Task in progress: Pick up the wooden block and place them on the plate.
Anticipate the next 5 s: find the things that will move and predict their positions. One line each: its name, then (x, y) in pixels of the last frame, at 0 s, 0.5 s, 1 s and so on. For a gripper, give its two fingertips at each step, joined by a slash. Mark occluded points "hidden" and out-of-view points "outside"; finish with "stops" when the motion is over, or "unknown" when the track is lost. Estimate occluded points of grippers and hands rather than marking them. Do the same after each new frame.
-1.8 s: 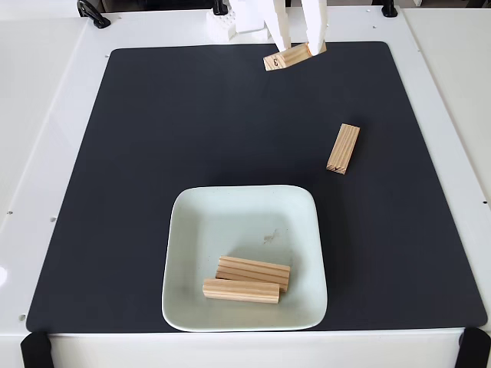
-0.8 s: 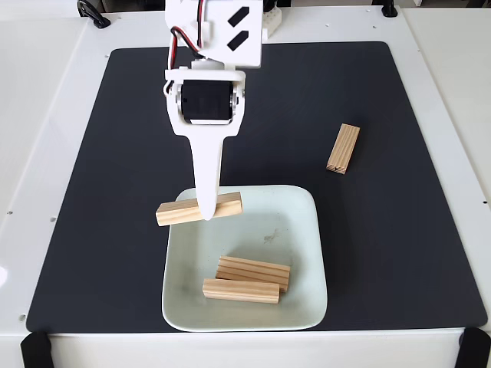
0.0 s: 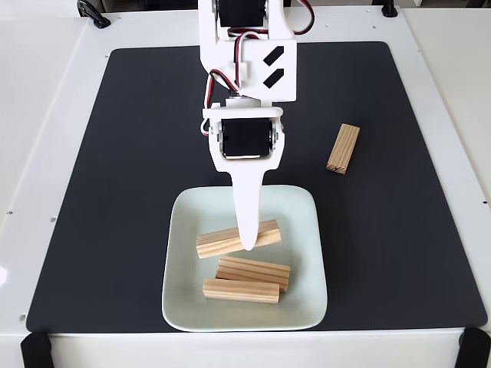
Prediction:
gripper: (248, 237)/(249, 244) (247, 237)/(248, 246) (246, 238)/(251, 252) (270, 172)/(280, 181) (272, 131)/(296, 137) (305, 125)/(361, 134) (316, 138)/(371, 148) (323, 149)/(378, 161) (333, 146)/(388, 156) (329, 146)/(384, 156) (327, 148)/(375, 158)

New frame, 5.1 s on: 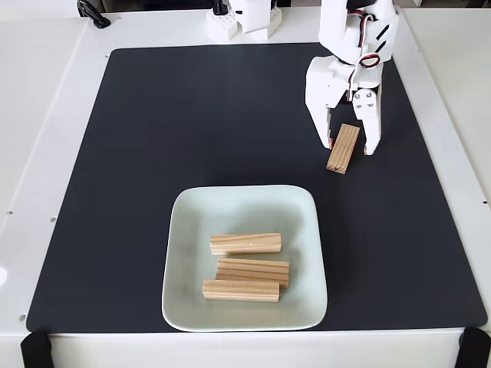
wooden block: (343, 149) (340, 149) (360, 72) (253, 82) (201, 157) (228, 191) (243, 200) (241, 204) (234, 205) (233, 220) (236, 231)
gripper: (327, 150)/(359, 156) (329, 148)/(341, 151) (371, 87)/(386, 82) (241, 81)/(245, 76) (194, 158)/(192, 164) (233, 194)/(233, 202) (249, 196)/(250, 204) (246, 203)/(246, 211) (234, 203)/(233, 212) (233, 204)/(232, 222) (233, 204)/(231, 227)

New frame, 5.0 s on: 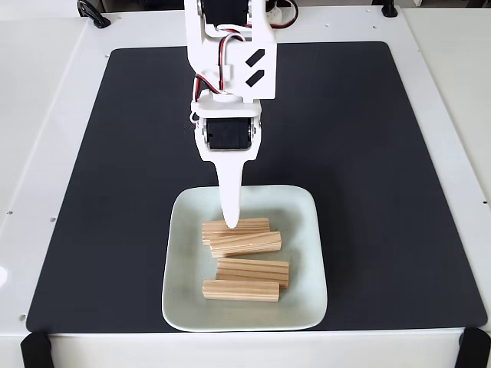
gripper: (233, 204)/(231, 227) (233, 191)/(233, 191) (230, 103)/(230, 103) outside outside (205, 17)/(205, 17) (223, 81)/(223, 81) (233, 86)/(233, 86) (237, 86)/(237, 86) stops

